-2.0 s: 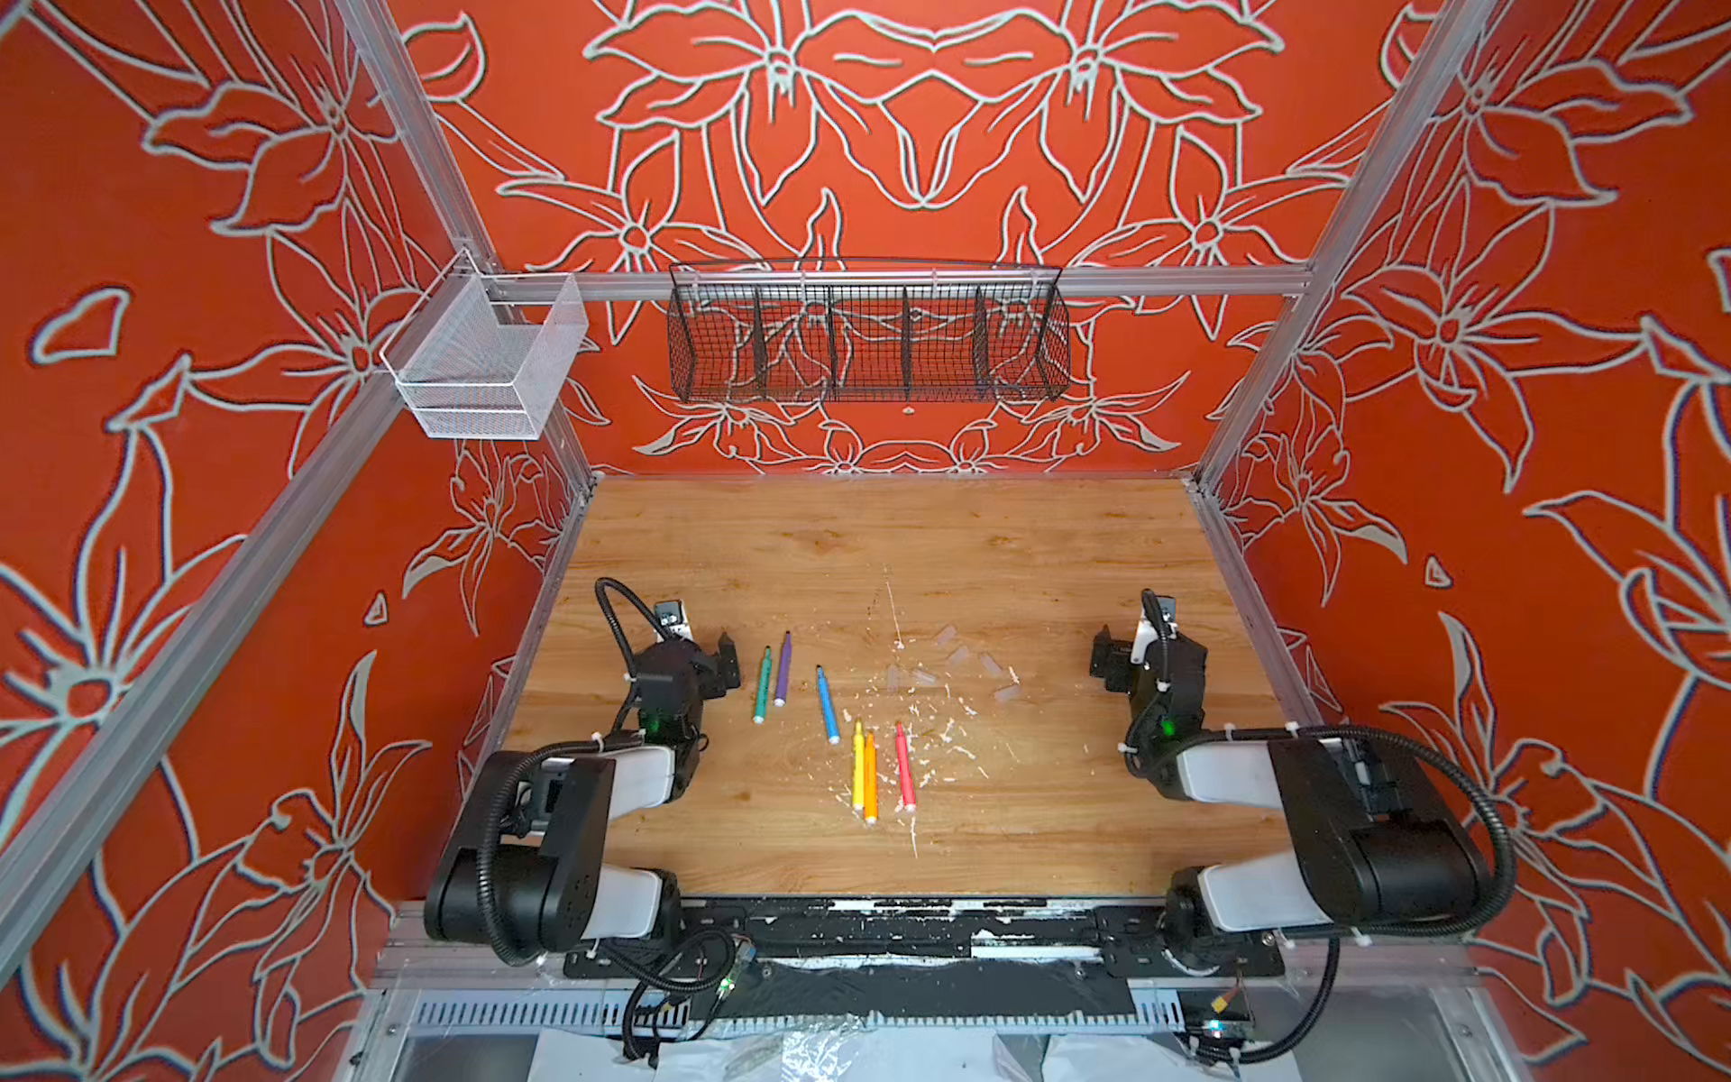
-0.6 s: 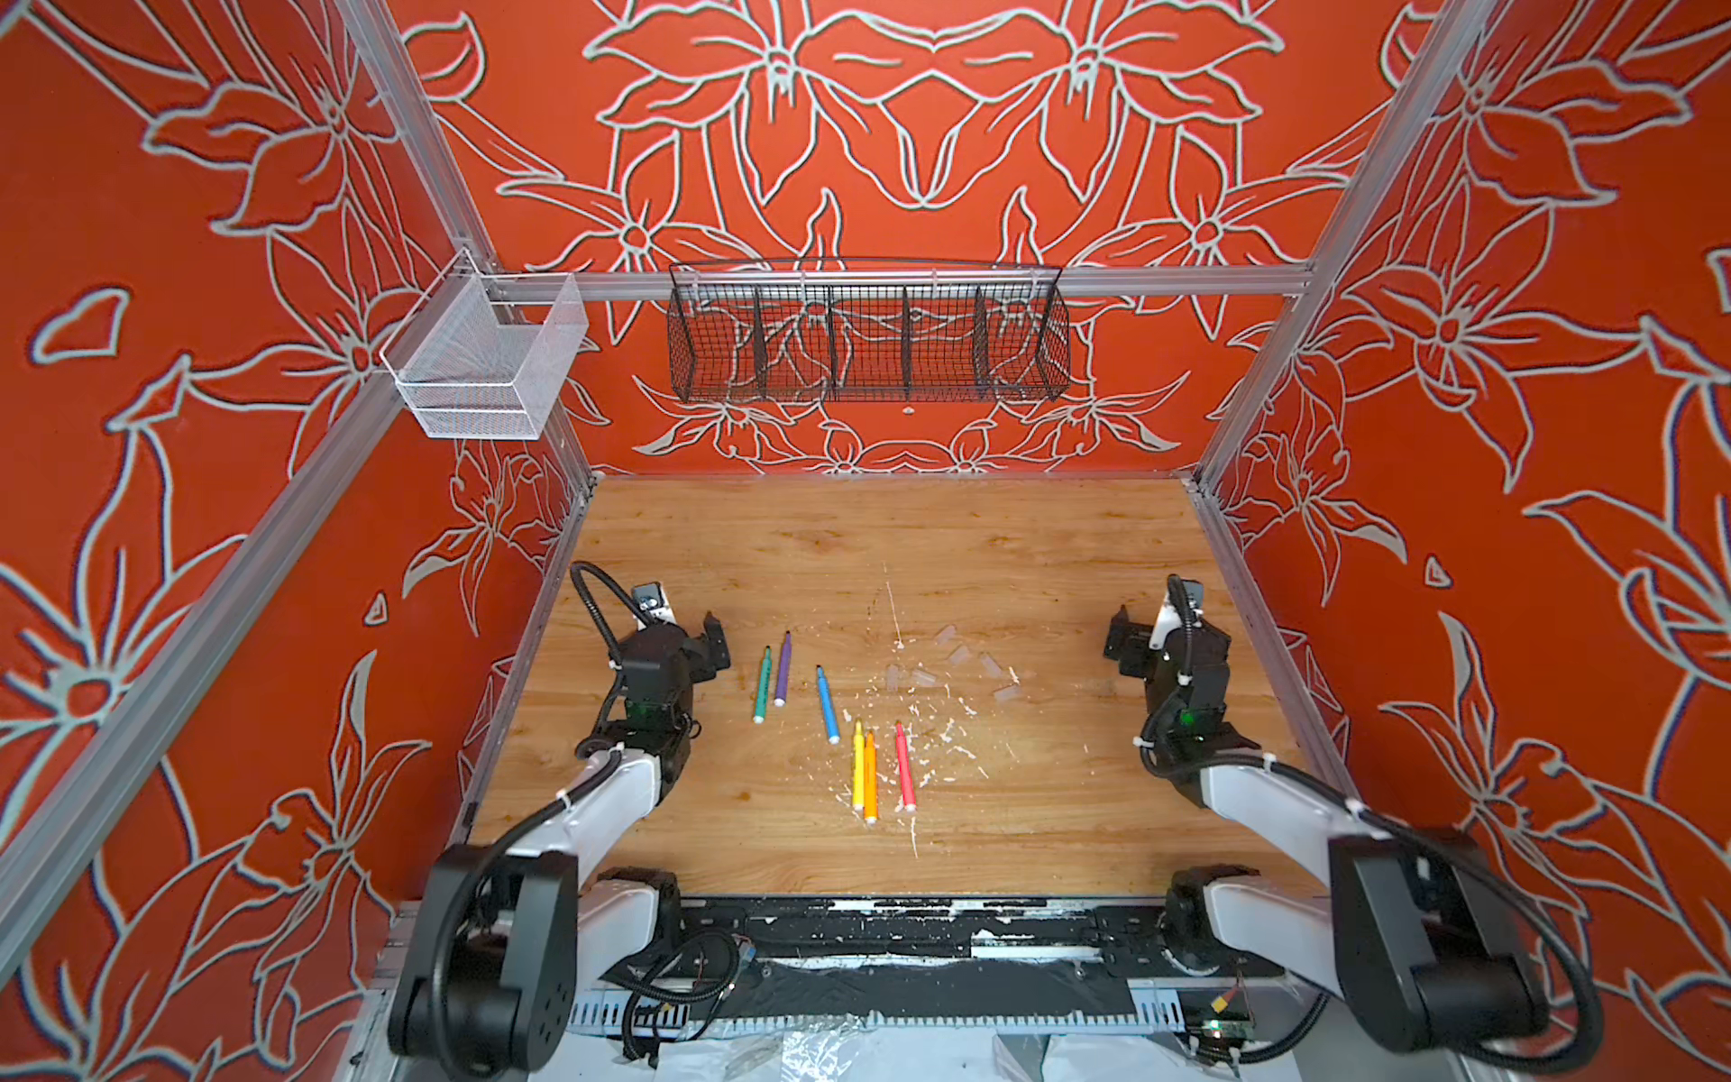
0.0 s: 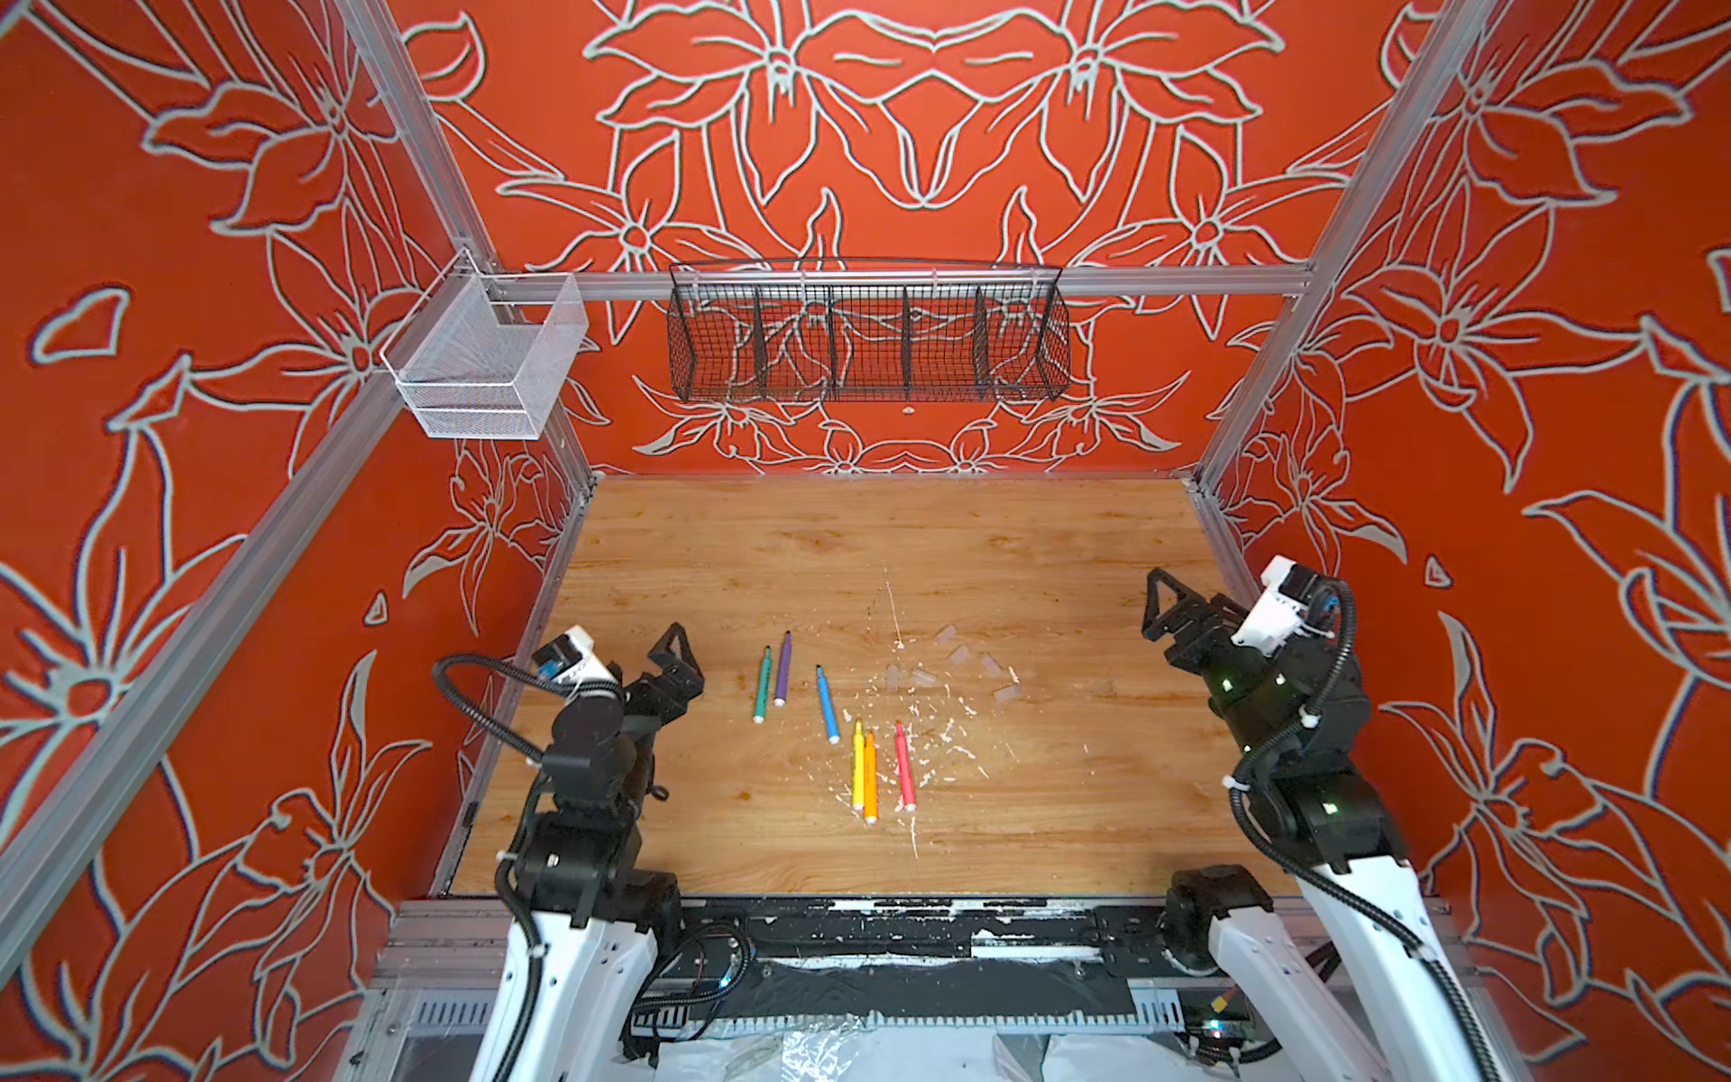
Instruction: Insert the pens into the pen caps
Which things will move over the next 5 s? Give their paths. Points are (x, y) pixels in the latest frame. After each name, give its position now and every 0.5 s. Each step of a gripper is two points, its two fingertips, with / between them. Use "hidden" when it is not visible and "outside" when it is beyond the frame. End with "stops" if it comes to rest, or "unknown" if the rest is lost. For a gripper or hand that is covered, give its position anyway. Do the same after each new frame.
pink pen: (903, 766) (903, 766) (903, 766) (903, 766) (903, 766) hidden hidden hidden hidden hidden (882, 599)
left gripper: (652, 652)/(676, 625) (681, 655)/(722, 636) (732, 682)/(767, 671) (782, 709)/(811, 707) (828, 733)/(852, 738) (858, 745)/(880, 751) (888, 758)/(908, 764) (910, 759)/(928, 764) (900, 711)/(918, 716) (890, 664)/(907, 667) (870, 628)/(888, 631)
right gripper: (1147, 628)/(1155, 571) (1104, 649)/(1098, 603) (1096, 660)/(1096, 619) (1088, 670)/(1094, 634) (1082, 679)/(1093, 646) (1083, 679)/(1093, 646) (1084, 679)/(1093, 646) (1084, 679)/(1092, 646) (1082, 679)/(1090, 646) (1080, 679)/(1088, 646) (1060, 659)/(1061, 620)

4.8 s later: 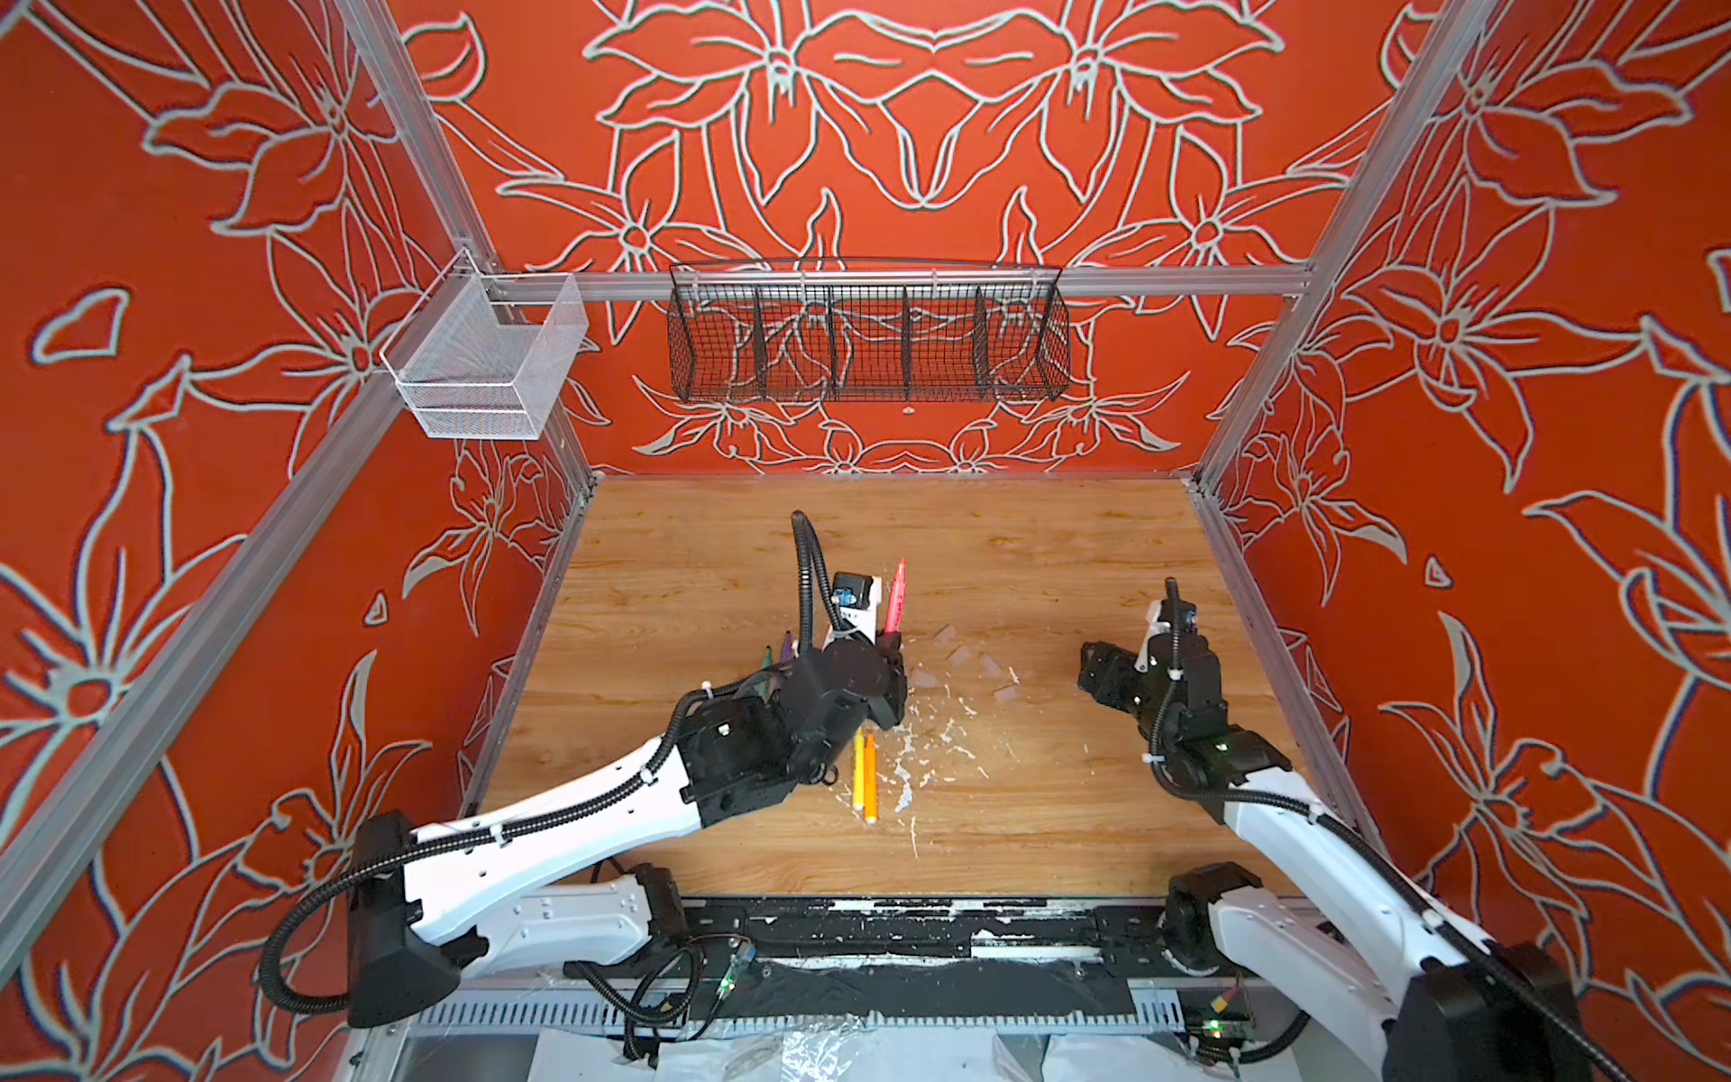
pink pen: (895, 606) (861, 589) (860, 590) (908, 610) (933, 617) (924, 624) (912, 630) (912, 630) (914, 630) (917, 630) (896, 619)
left gripper: (884, 636)/(901, 638) (847, 617)/(869, 620) (843, 615)/(865, 619) (888, 631)/(909, 638) (909, 637)/(931, 647) (903, 638)/(925, 651) (895, 638)/(917, 652) (895, 638)/(917, 652) (898, 640)/(918, 653) (901, 641)/(920, 655) (878, 633)/(902, 642)
right gripper: (1079, 679)/(1087, 646) (1030, 630)/(1021, 581) (989, 595)/(993, 560) (949, 593)/(974, 580) (922, 593)/(940, 582) (905, 603)/(920, 590) (892, 615)/(908, 599) (890, 617)/(906, 601) (893, 619)/(910, 602) (898, 622)/(914, 603) (922, 648)/(943, 624)

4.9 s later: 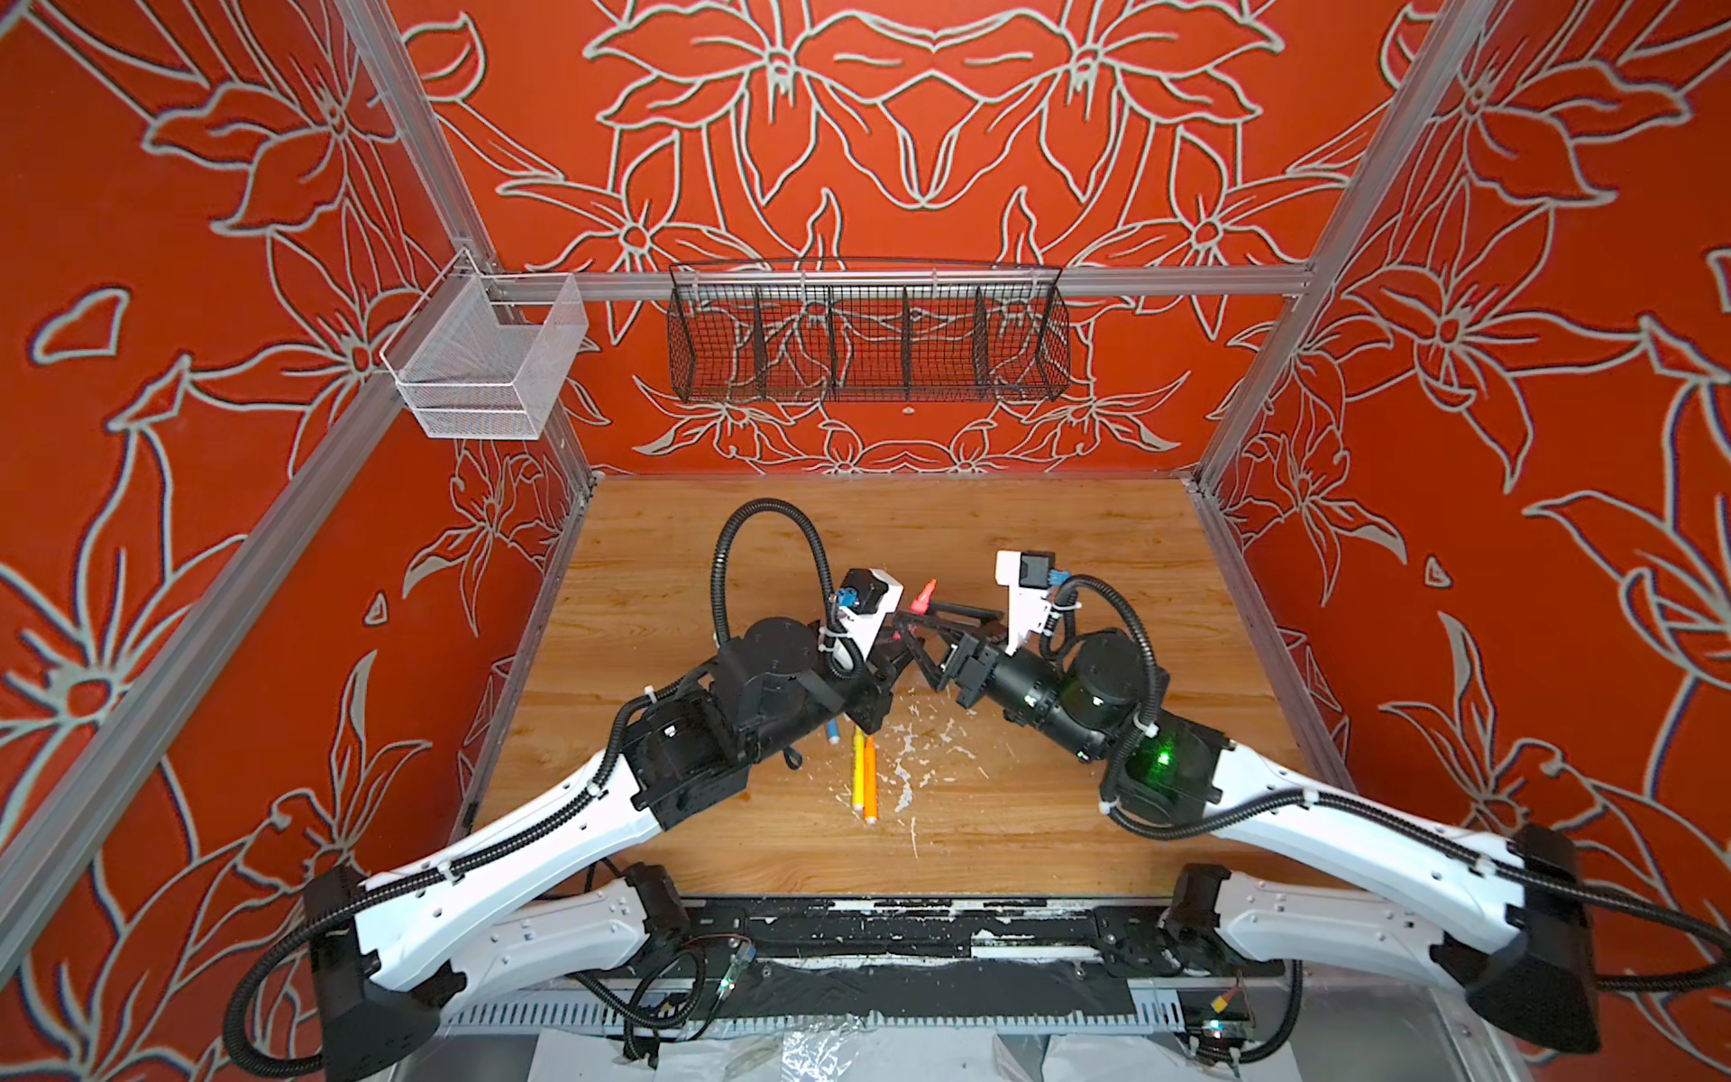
pink pen: (909, 622) (845, 605) (841, 603) (852, 605) (848, 603) (844, 601) (840, 599) (838, 598) (838, 602) (848, 608) (856, 613)
left gripper: (890, 636)/(912, 646) (832, 620)/(865, 623) (828, 621)/(863, 621) (838, 624)/(872, 623) (833, 622)/(869, 620) (828, 619)/(865, 617) (826, 618)/(862, 616) (825, 617)/(860, 614) (823, 621)/(860, 618) (832, 627)/(870, 626) (840, 630)/(878, 632)
right gripper: (901, 633)/(925, 611) (1007, 706)/(1016, 673) (1032, 741)/(1038, 708) (1010, 736)/(1020, 710) (995, 722)/(1006, 702) (979, 709)/(993, 695) (1001, 705)/(1014, 692) (1022, 698)/(1033, 684) (1008, 682)/(1021, 672) stops

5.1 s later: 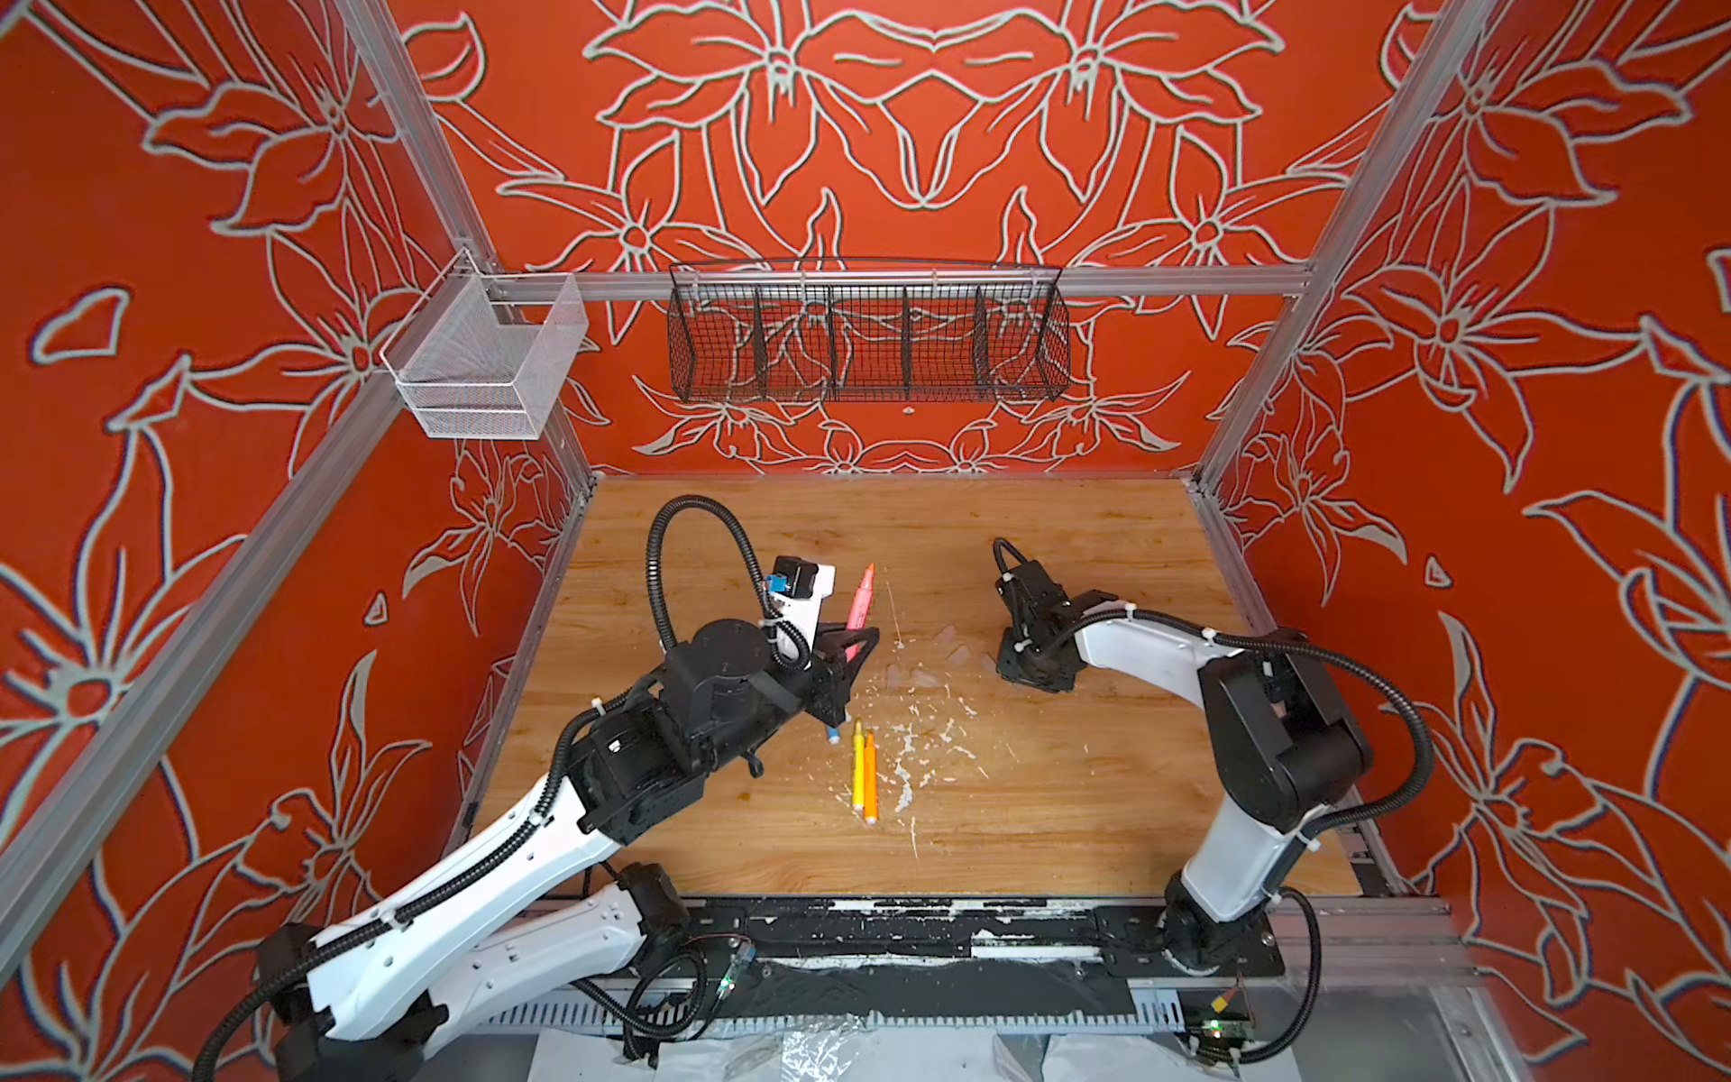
pink pen: (857, 614) (859, 612) (886, 618) (911, 628) stops
clear pen cap: hidden hidden hidden hidden (1025, 571) (1001, 573) (965, 576) (963, 577) (965, 578) (958, 576) (943, 586)
left gripper: (841, 630)/(879, 633) (843, 631)/(881, 631) (868, 634)/(906, 639) (893, 643)/(929, 652) stops
right gripper: (998, 674)/(1009, 665) (999, 674)/(1009, 666) (1008, 676)/(1017, 667) (1044, 637)/(1049, 627) (1031, 592)/(1038, 581) (995, 576)/(1003, 565) (962, 571)/(970, 561) (960, 572)/(968, 561) (963, 573)/(970, 562) (956, 569)/(964, 558) (941, 580)/(949, 569)

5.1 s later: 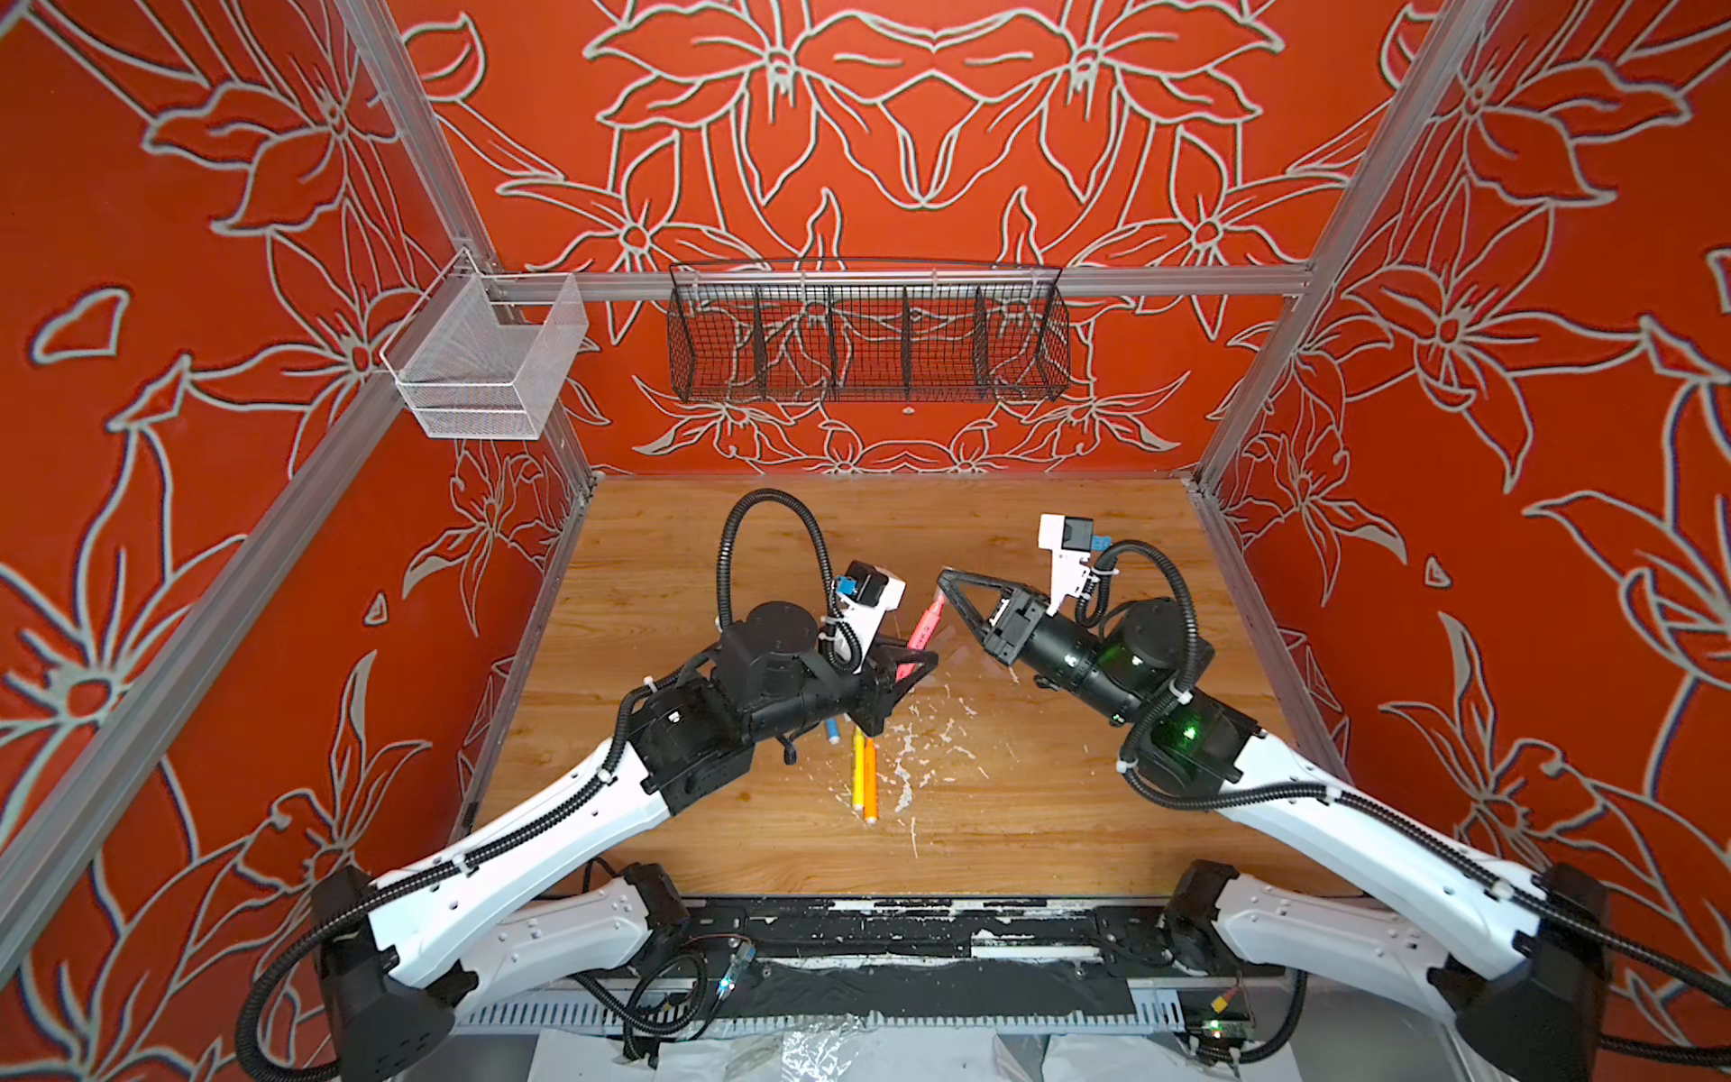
pink pen: (920, 636) (912, 633) (914, 628) (928, 636) (928, 638) (928, 641) (935, 637) (945, 632) (955, 628) (961, 624) (956, 642)
left gripper: (901, 646)/(939, 657) (893, 646)/(930, 657) (893, 646)/(930, 655) (903, 652)/(941, 665) (903, 654)/(942, 668) (903, 657)/(944, 670) (914, 653)/(951, 667) (928, 647)/(960, 662) (941, 641)/(968, 657) (947, 639)/(972, 657) (943, 655)/(970, 674)
right gripper: (939, 582)/(947, 571) (922, 606)/(933, 598) (949, 613)/(969, 600) (960, 590)/(993, 579) (947, 588)/(970, 576) (933, 587)/(948, 574) (939, 588)/(952, 571) (950, 589)/(961, 568) (960, 590)/(971, 565) (968, 599)/(983, 573) (968, 618)/(982, 592)

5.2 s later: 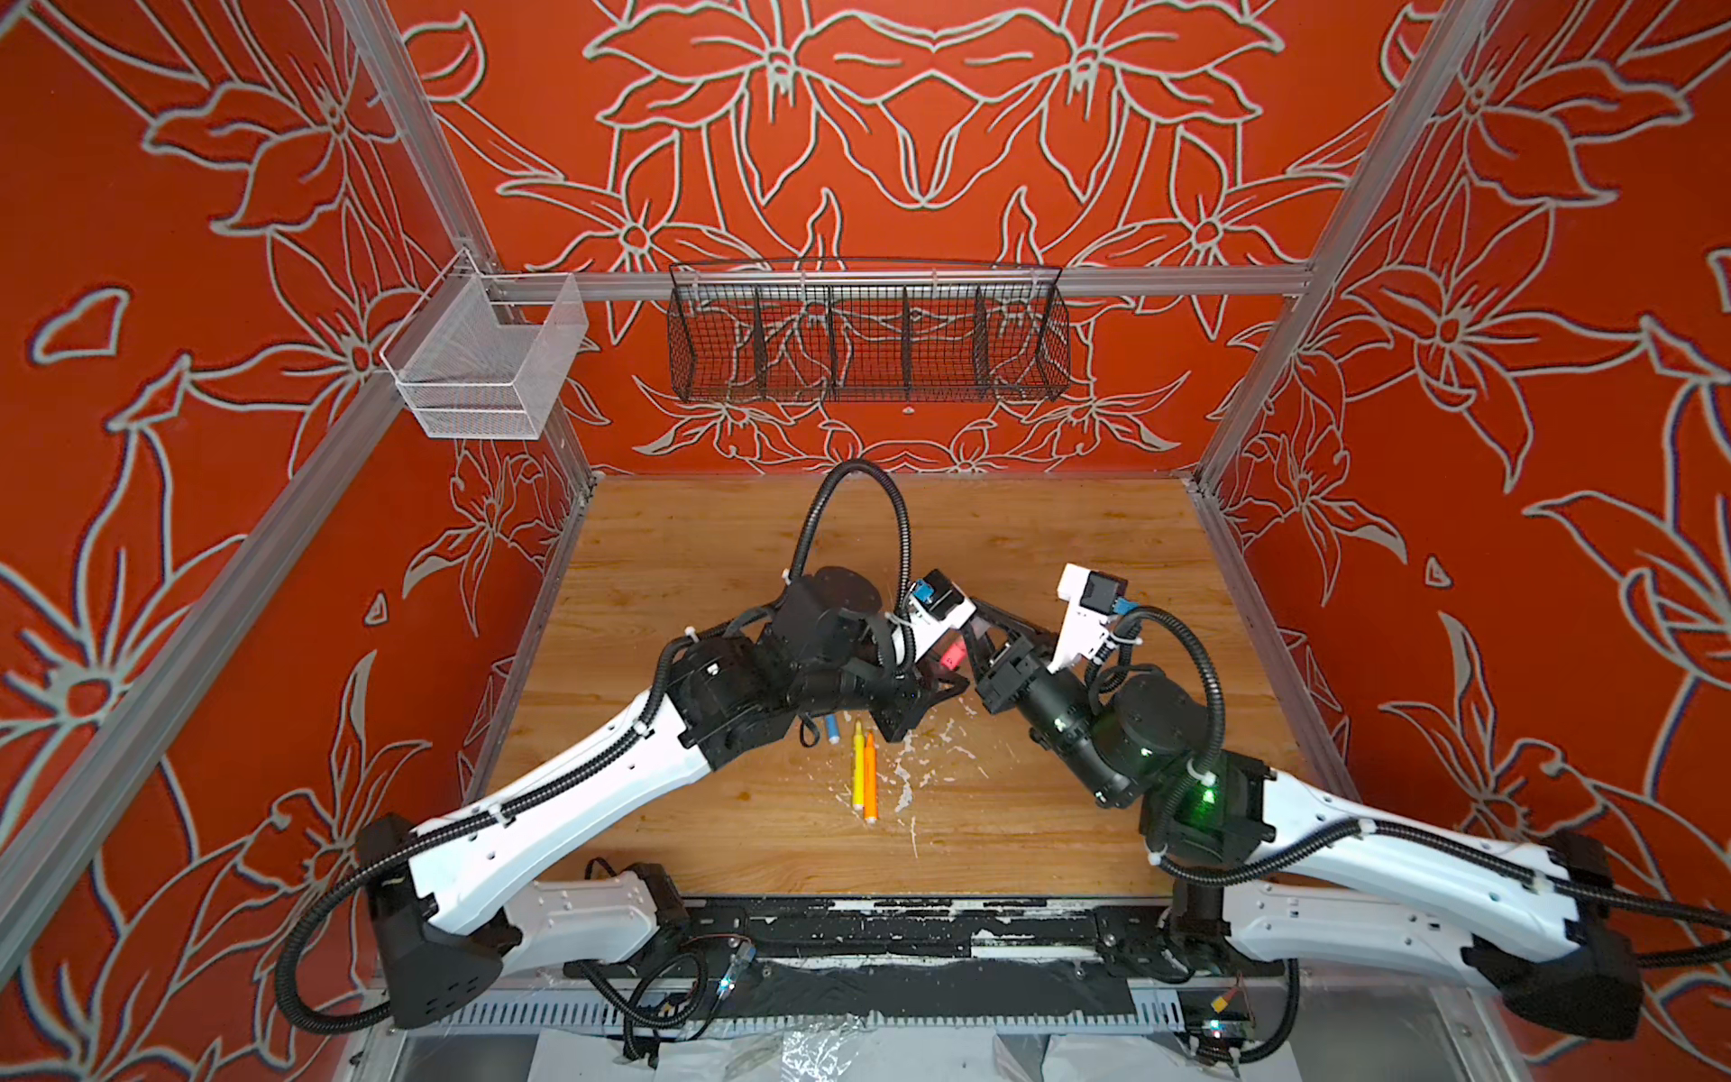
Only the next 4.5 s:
pink pen: (952, 655) (834, 684) (725, 710) (728, 684) (739, 642) (744, 634) (747, 636) hidden hidden hidden
left gripper: (939, 665)/(968, 684) (824, 689)/(849, 700) (717, 710)/(739, 712) (717, 684)/(744, 684) (728, 644)/(757, 639) (730, 638)/(761, 633) (730, 646)/(761, 641) (734, 672)/(761, 667) (755, 696)/(782, 693) (753, 701)/(783, 697)
right gripper: (966, 628)/(979, 603) (1029, 647)/(1042, 613) (1087, 665)/(1100, 622) stops

